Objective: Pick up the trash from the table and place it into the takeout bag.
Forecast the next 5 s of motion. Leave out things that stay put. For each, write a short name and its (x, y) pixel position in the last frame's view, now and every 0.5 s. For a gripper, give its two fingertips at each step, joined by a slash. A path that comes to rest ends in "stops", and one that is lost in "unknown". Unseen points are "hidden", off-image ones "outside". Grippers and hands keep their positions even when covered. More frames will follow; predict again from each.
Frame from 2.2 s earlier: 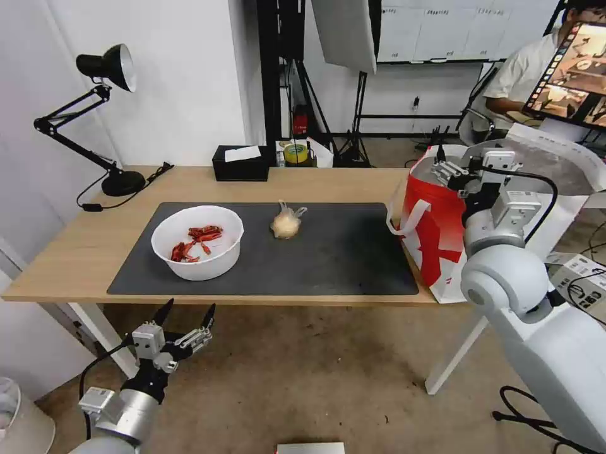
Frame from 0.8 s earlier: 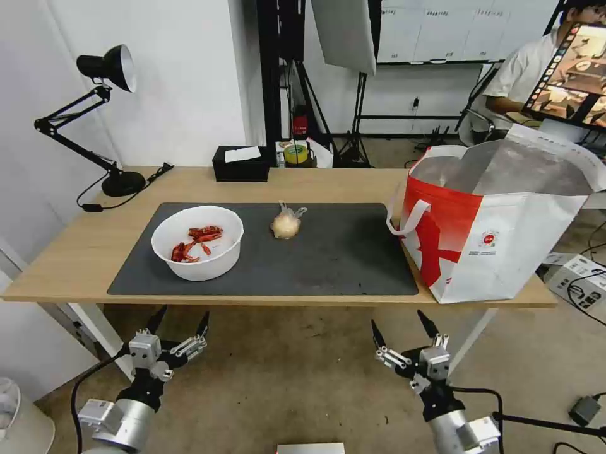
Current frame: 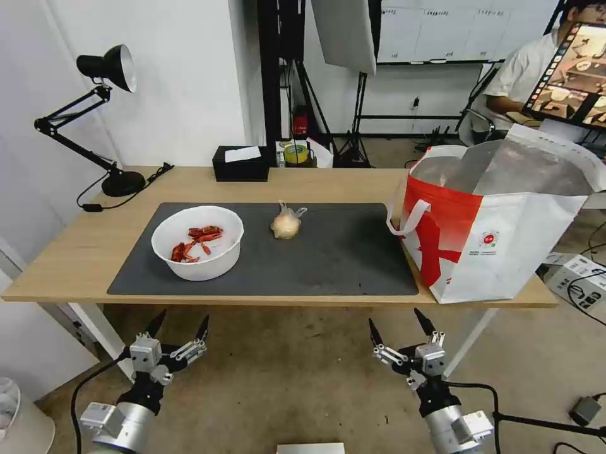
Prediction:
sprouted onion: (286, 223) (286, 223) (286, 223) (286, 223) (286, 223) (286, 223) (286, 223) (288, 222) (292, 218) (346, 174) (424, 135)
robot's right gripper: (415, 311)/(371, 321) (412, 309)/(368, 320) (406, 279)/(363, 290) (378, 212)/(340, 224) (323, 193)/(291, 204) (306, 206)/(276, 217) (296, 216)/(267, 227) (295, 221)/(270, 231) (297, 222)/(287, 226) (322, 180)/(319, 181) (436, 125)/(431, 126)

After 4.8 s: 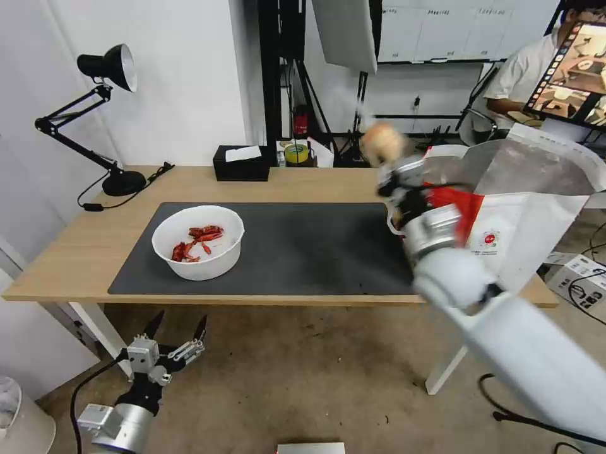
sprouted onion: (383, 143) (486, 124) (491, 136) hidden hidden hidden hidden hidden hidden hidden hidden
robot's left gripper: (163, 314)/(206, 318) (169, 313)/(213, 317) (170, 313)/(214, 318) (170, 312)/(213, 317) (170, 311)/(213, 316) (169, 311)/(212, 316) (167, 311)/(211, 316) (169, 312)/(213, 317) (168, 311)/(212, 316) (119, 251)/(167, 255) (136, 225)/(178, 229)
robot's right gripper: (390, 140)/(386, 141) (482, 127)/(477, 127) (498, 145)/(476, 145) (513, 144)/(460, 144) (486, 142)/(431, 144) (403, 197)/(359, 211) (407, 273)/(365, 290) (408, 305)/(367, 319) (404, 302)/(363, 316) stops

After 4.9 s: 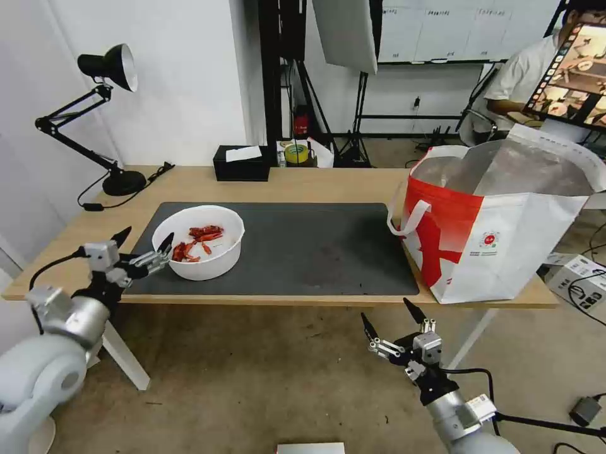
white bowl with crayfish shells: (198, 242) (198, 242) (198, 242) (198, 242) (198, 242) (198, 241) (200, 241) (203, 242) (220, 229) (260, 194) (320, 131)
robot's left gripper: (129, 230)/(174, 235) (141, 222)/(179, 223) (138, 228)/(175, 226) (144, 239)/(180, 234) (148, 247)/(184, 241) (155, 251)/(184, 244) (164, 251)/(174, 249) (173, 250)/(173, 250) (184, 228)/(184, 227) (224, 187)/(224, 187) (277, 124)/(277, 124)

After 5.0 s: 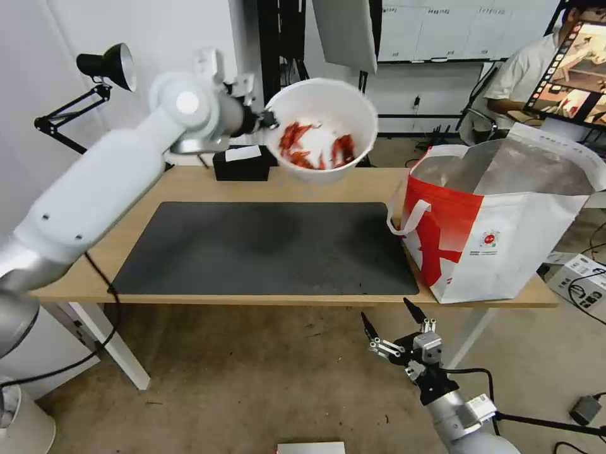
white bowl with crayfish shells: (320, 131) (401, 107) (430, 120) (459, 133) (479, 143) (481, 171) (453, 199) stops
robot's left gripper: (277, 124)/(277, 124) (352, 97)/(352, 97) (415, 107)/(416, 107) (416, 120)/(416, 120) (432, 120)/(433, 120) (442, 141)/(447, 142) (429, 150)/(459, 159) (371, 129)/(414, 141) (306, 151)/(346, 162) (236, 190)/(275, 202) (182, 228)/(224, 239)

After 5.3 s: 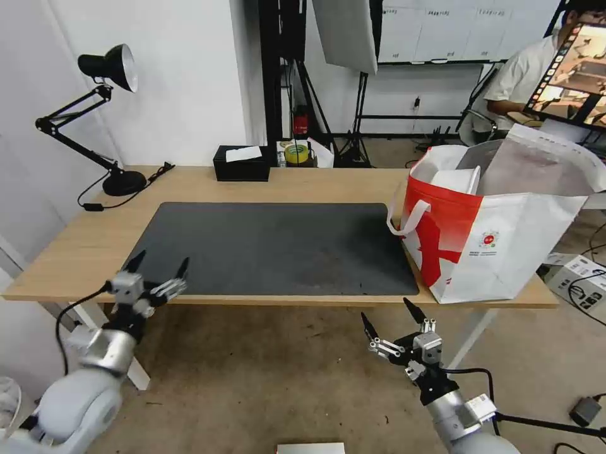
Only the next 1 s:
robot's left gripper: (143, 253)/(188, 260) (128, 293)/(174, 295) (133, 306)/(178, 307)

